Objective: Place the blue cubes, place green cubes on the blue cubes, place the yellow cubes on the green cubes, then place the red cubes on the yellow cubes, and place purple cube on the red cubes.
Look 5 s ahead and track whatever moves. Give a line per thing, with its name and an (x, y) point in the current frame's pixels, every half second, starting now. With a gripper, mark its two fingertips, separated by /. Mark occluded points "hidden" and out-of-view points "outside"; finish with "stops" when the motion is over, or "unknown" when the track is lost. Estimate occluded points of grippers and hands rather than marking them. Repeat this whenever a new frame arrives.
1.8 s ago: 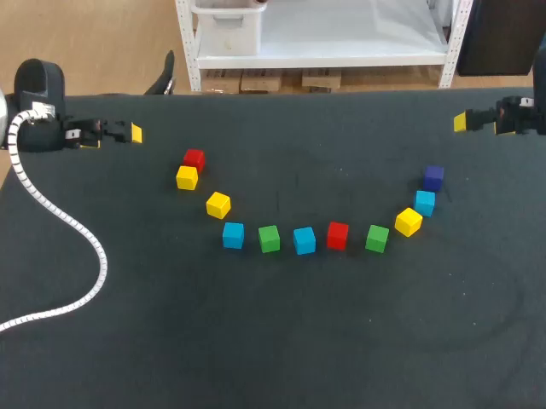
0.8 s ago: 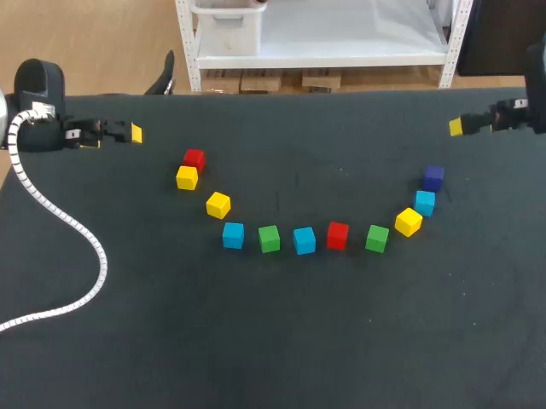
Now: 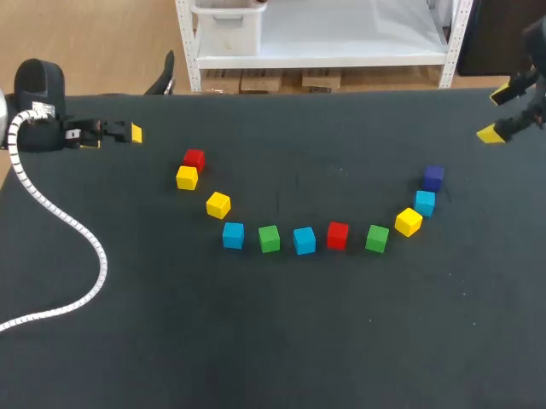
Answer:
robot's left gripper: (98, 141)/(137, 137) (98, 141)/(137, 137) (98, 141)/(137, 137) (98, 141)/(137, 137) (98, 141)/(137, 137) (98, 141)/(137, 137) (98, 141)/(137, 137) (99, 136)/(137, 142) (108, 141)/(131, 172) (116, 136)/(119, 182) (167, 148)/(177, 194)
robot's right gripper: (484, 137)/(495, 102) (496, 136)/(481, 94) (521, 147)/(481, 108) (525, 148)/(486, 114) (532, 148)/(497, 112) outside/(518, 111) stops

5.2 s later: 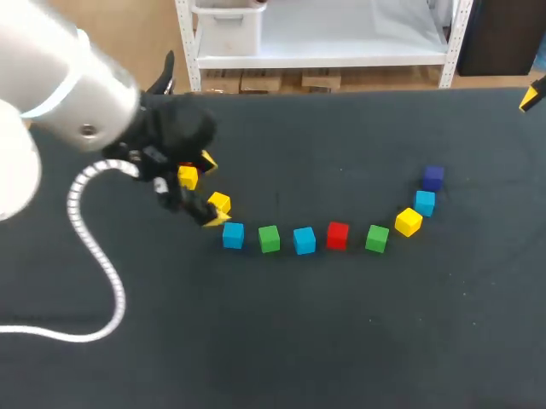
light blue cube: (305, 240) (305, 240) (305, 240) (305, 240) (305, 240) (304, 240) (304, 235) (304, 217) (307, 203) stops
robot's left gripper: (209, 168)/(219, 215) (256, 186)/(263, 230) (280, 209)/(285, 252) (292, 216)/(297, 258) (296, 221)/(300, 262) (297, 226)/(300, 258) (294, 231)/(296, 245) (295, 208)/(295, 223) (301, 195)/(300, 209) stops

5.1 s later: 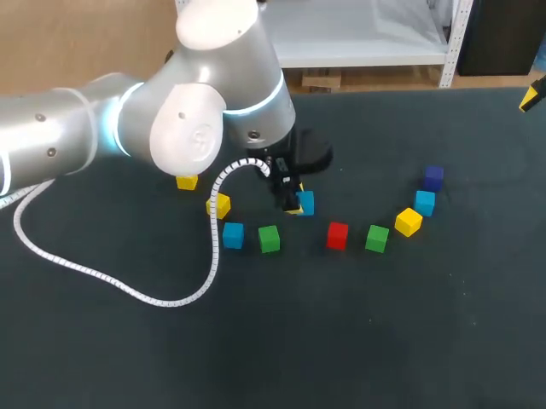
robot's left gripper: (299, 196)/(298, 209) (298, 195)/(297, 208) (300, 195)/(299, 208) (300, 187)/(298, 219) (301, 192)/(301, 207) (299, 191)/(299, 204) (296, 194)/(295, 208) (298, 195)/(298, 208) (296, 195)/(297, 209) (294, 187)/(297, 214) (263, 165)/(272, 203)

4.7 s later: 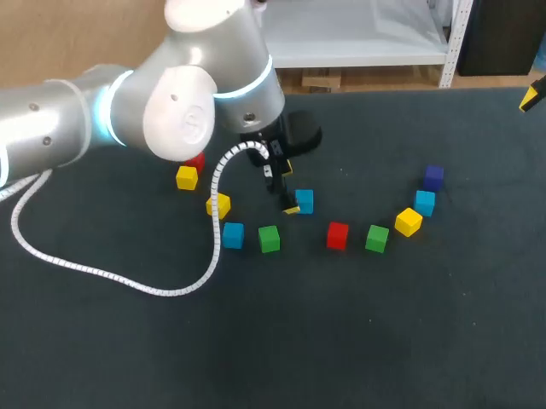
light blue cube: (233, 235) (233, 235) (233, 235) (233, 235) (233, 235) (235, 233) (239, 221) (249, 204) (267, 198) (275, 197) (278, 199)
robot's left gripper: (286, 173)/(292, 209) (248, 171)/(254, 210) (219, 195)/(217, 237) (224, 201)/(218, 244) (234, 210)/(227, 247) (230, 223)/(227, 244) (232, 217)/(231, 231) (245, 197)/(244, 210) (264, 188)/(264, 200) (270, 194)/(270, 206) (273, 195)/(273, 208)

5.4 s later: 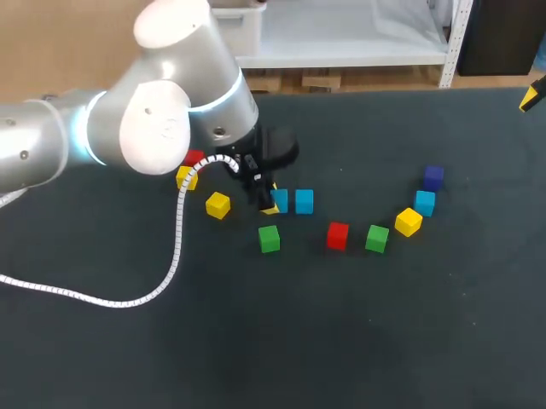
robot's left gripper: (274, 197)/(274, 210) (274, 197)/(274, 210) (273, 197)/(273, 210) (273, 198)/(273, 210) (272, 199)/(272, 211) (272, 199)/(272, 211) (273, 192)/(273, 219) (259, 165)/(264, 201) (218, 153)/(221, 190) (145, 147)/(144, 185) (109, 143)/(104, 183)

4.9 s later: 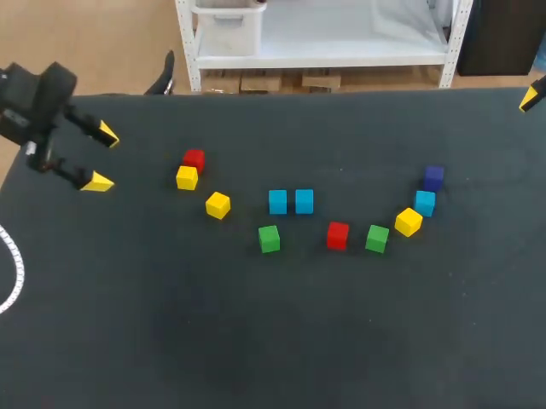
light blue cube: (424, 203) (424, 203) (424, 203) (424, 203) (424, 203) (424, 203) (424, 203) (424, 203) (424, 203) (420, 199) (415, 195)
robot's left gripper: (114, 143)/(108, 184) (103, 147)/(95, 189) stops
robot's right gripper: outside/(522, 110) outside/(522, 110) outside/(524, 96) (519, 129)/(474, 99) (481, 153)/(430, 135) (460, 179)/(411, 158) (457, 197)/(407, 179) (451, 201)/(401, 189) (449, 203)/(399, 194) (434, 203)/(405, 198) (432, 202)/(414, 200)

